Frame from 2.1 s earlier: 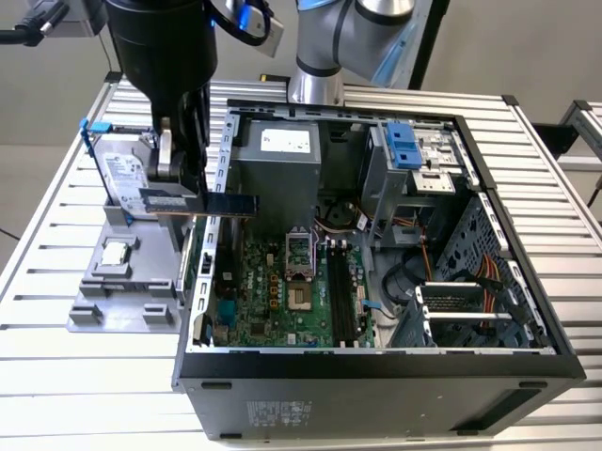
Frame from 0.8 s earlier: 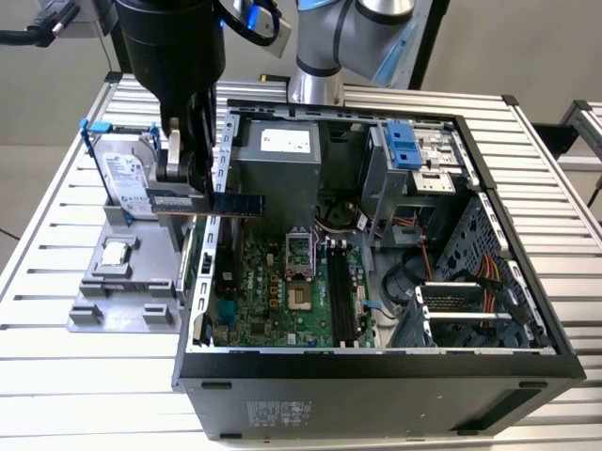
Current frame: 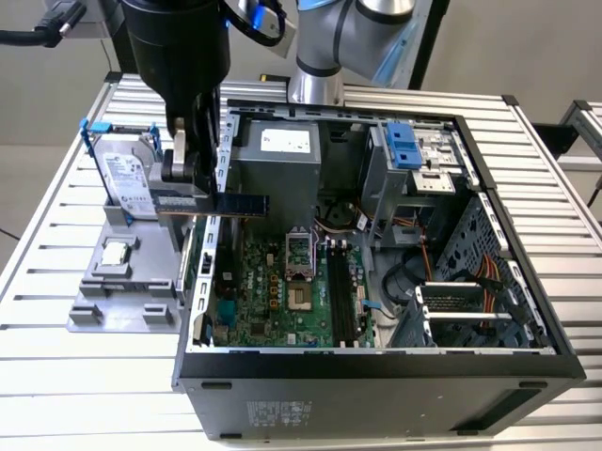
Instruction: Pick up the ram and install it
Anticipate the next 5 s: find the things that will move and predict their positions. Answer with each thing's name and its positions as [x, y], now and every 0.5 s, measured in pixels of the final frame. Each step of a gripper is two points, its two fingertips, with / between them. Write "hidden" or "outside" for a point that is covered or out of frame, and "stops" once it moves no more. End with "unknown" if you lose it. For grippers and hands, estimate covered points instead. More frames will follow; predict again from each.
dark RAM stick: [210, 204] [212, 204] [215, 204] [218, 204] [220, 204] [222, 204] [224, 204] [226, 204] [229, 204] [231, 204] [234, 204]
robot gripper: [207, 211]/[208, 208] [209, 211]/[210, 208] [211, 211]/[212, 208] [213, 211]/[214, 208] [215, 211]/[216, 208] [218, 211]/[219, 208] [220, 211]/[221, 208] [222, 211]/[223, 208] [225, 211]/[226, 208] [227, 211]/[228, 208] [230, 211]/[231, 208]

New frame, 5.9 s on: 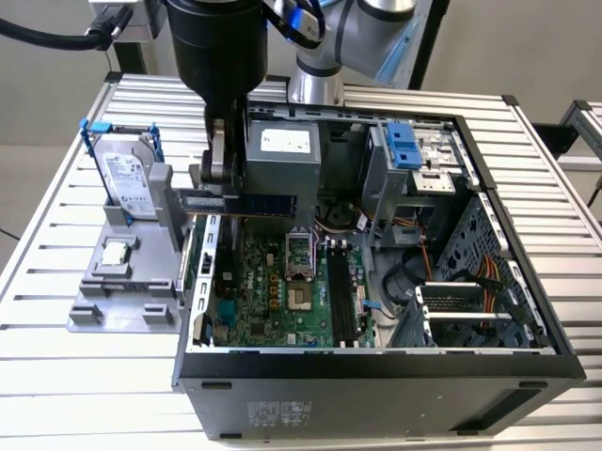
dark RAM stick: [238, 204] [240, 204] [243, 204] [246, 204] [248, 204] [250, 204] [253, 204] [255, 204] [257, 204] stops
robot gripper: [234, 211]/[235, 208] [237, 211]/[238, 208] [239, 211]/[240, 208] [242, 211]/[242, 208] [244, 211]/[244, 208] [246, 211]/[246, 208] [249, 211]/[249, 208] [251, 211]/[251, 208] [253, 211]/[253, 208] stops

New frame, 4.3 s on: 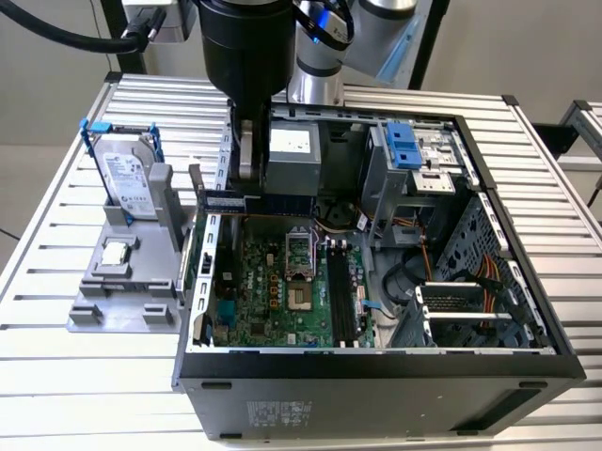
dark RAM stick: [259, 204] [260, 204] [262, 204] [264, 204] [266, 204] [269, 204] [271, 204] [273, 204] [276, 204] stops
robot gripper: [255, 211]/[255, 208] [257, 211]/[257, 208] [260, 211]/[260, 208] [262, 211]/[262, 208] [264, 211]/[264, 208] [266, 211]/[266, 208] [268, 211]/[268, 208] [270, 211]/[270, 208] [273, 211]/[273, 208] stops

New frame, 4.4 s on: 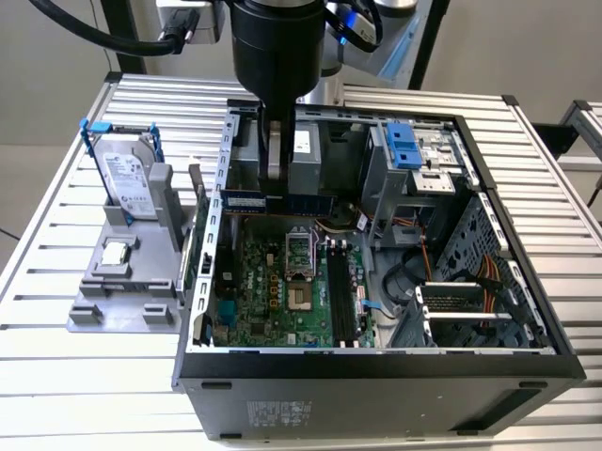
dark RAM stick: [277, 204] [280, 204] [282, 204] [284, 204] [286, 204] [289, 204] [291, 204] [293, 204] [296, 204] stops
robot gripper: [275, 211]/[275, 208] [277, 211]/[277, 208] [279, 211]/[279, 208] [281, 211]/[281, 208] [284, 211]/[284, 208] [287, 211]/[287, 208] [289, 211]/[289, 208] [292, 211]/[292, 208] [294, 211]/[294, 208] stops

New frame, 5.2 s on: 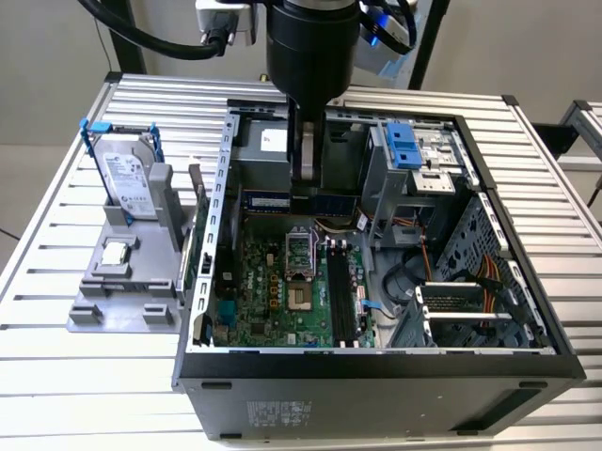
dark RAM stick: [301, 204] [303, 204] [305, 204] [307, 205] [312, 205] [315, 205] [317, 205] [319, 205] [322, 205] [324, 205] [327, 205]
robot gripper: [299, 211]/[299, 208] [302, 211]/[302, 208] [304, 212]/[304, 208] [306, 212]/[306, 209] [311, 212]/[311, 209] [314, 212]/[314, 209] [316, 212]/[316, 209] [318, 212]/[318, 209] [321, 212]/[321, 209] stops

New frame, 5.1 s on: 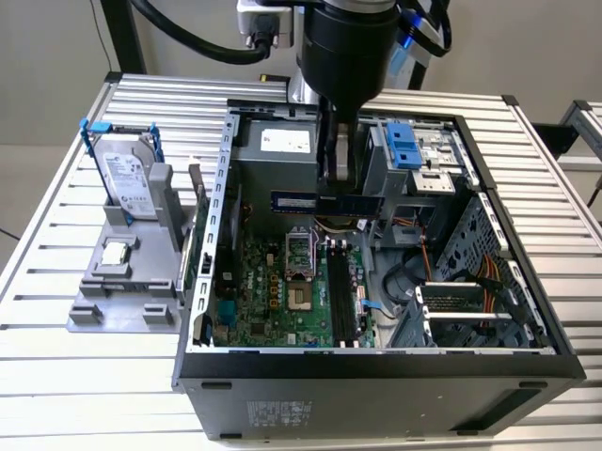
dark RAM stick: [327, 205] [329, 205] [332, 205] [334, 205] [336, 205] [338, 206] [340, 206] [342, 206] stops
robot gripper: [325, 212]/[325, 209] [328, 212]/[328, 209] [330, 212]/[330, 209] [332, 212]/[332, 209] [335, 213]/[335, 209] [337, 213]/[337, 210] [339, 213]/[339, 210] [341, 213]/[341, 210] stops

